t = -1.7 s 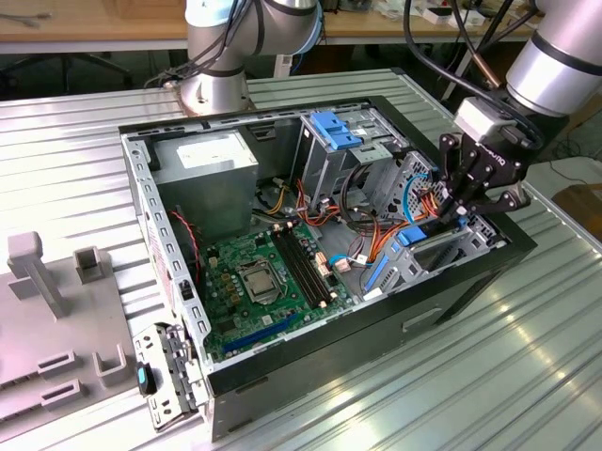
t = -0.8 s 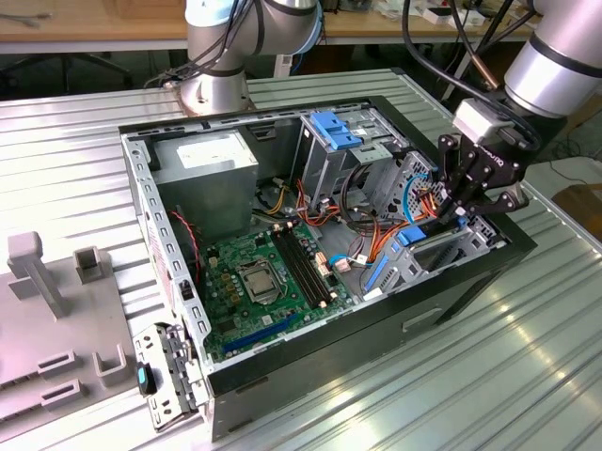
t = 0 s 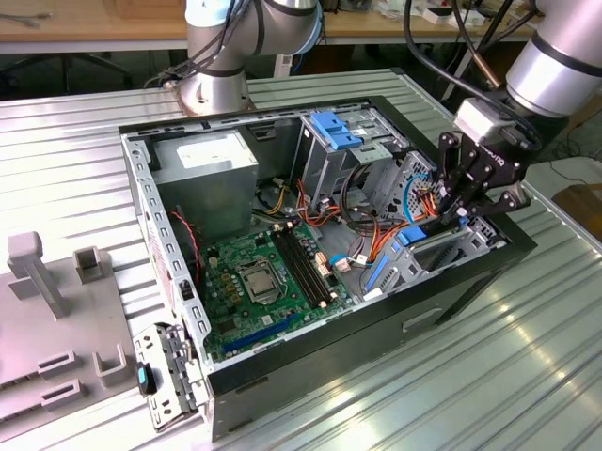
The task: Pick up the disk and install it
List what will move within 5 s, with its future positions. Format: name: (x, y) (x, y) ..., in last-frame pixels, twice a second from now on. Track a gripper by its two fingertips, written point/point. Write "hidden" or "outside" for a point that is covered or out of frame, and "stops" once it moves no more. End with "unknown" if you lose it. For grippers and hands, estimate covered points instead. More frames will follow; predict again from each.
gripper: (447, 208)/(453, 214) (452, 200)/(459, 208) (455, 204)/(456, 204) (455, 204)/(456, 204) (455, 204)/(456, 204) (455, 204)/(456, 204) (456, 202)/(457, 203) (463, 193)/(464, 193) (464, 188)/(465, 188) (466, 184)/(467, 184) (473, 184)/(473, 184)

